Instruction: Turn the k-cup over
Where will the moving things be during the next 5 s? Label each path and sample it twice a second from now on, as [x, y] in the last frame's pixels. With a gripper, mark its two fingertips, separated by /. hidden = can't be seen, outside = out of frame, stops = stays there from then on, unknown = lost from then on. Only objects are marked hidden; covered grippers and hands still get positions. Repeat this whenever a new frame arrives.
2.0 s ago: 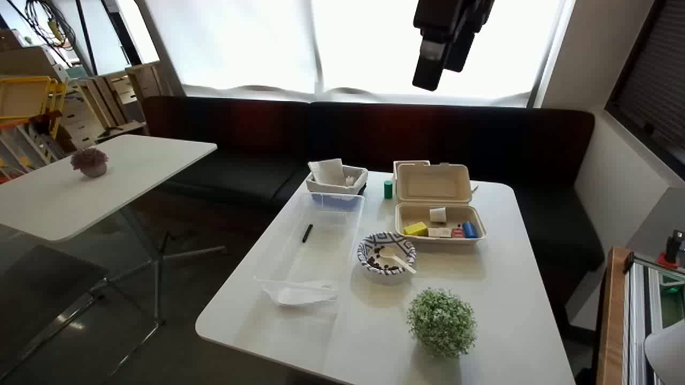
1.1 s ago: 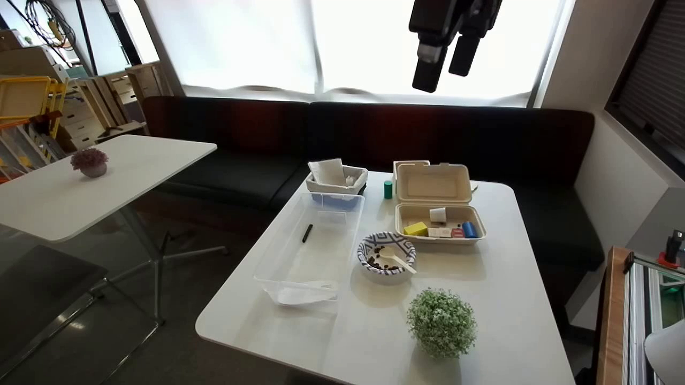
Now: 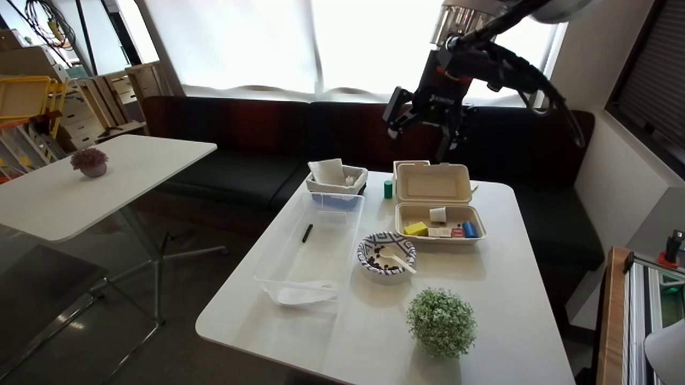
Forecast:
gripper: [438, 160]/[395, 153] [458, 183]/[419, 173] [457, 183]/[418, 173] [452, 178]/[415, 170] [452, 176]/[418, 173] [445, 182]/[413, 181] [445, 195]/[414, 197] [447, 196]/[416, 199] [453, 195]/[423, 200] [448, 199]/[419, 205] [448, 203]/[420, 211]

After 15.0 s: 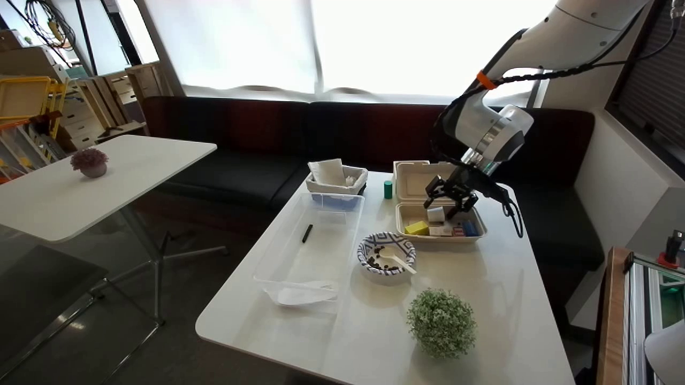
white k-cup: [436, 215] [436, 215] [435, 215] [434, 215] [433, 215] [430, 214] [431, 214] [434, 208] [438, 198] [441, 190] [440, 186]
gripper: [448, 217]/[427, 208] [448, 221]/[429, 212] [447, 221]/[431, 213] [444, 218]/[430, 213] [440, 215]/[431, 211] [437, 210]/[433, 209] [436, 209]/[435, 208] [443, 207]/[441, 207] [457, 206]/[455, 206] [442, 181]/[440, 182] [432, 179]/[430, 180]

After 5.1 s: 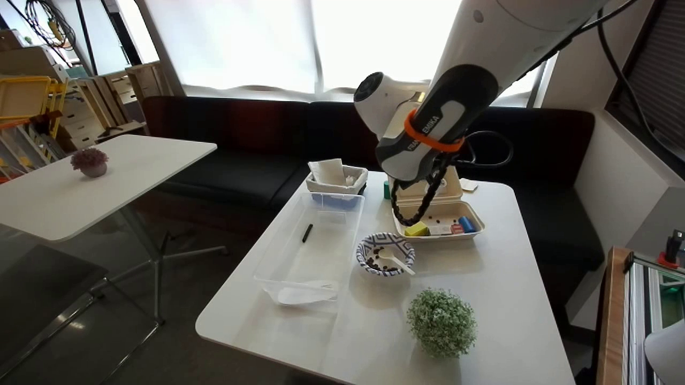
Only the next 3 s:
white k-cup: [440, 185] [431, 205] [427, 208] [424, 210] stops
gripper: [432, 180]/[430, 182] [427, 201]/[426, 202] [421, 202]/[419, 203] [422, 205]/[420, 206] [425, 202]/[411, 212] [425, 188]/[400, 204] [443, 170]/[413, 180]

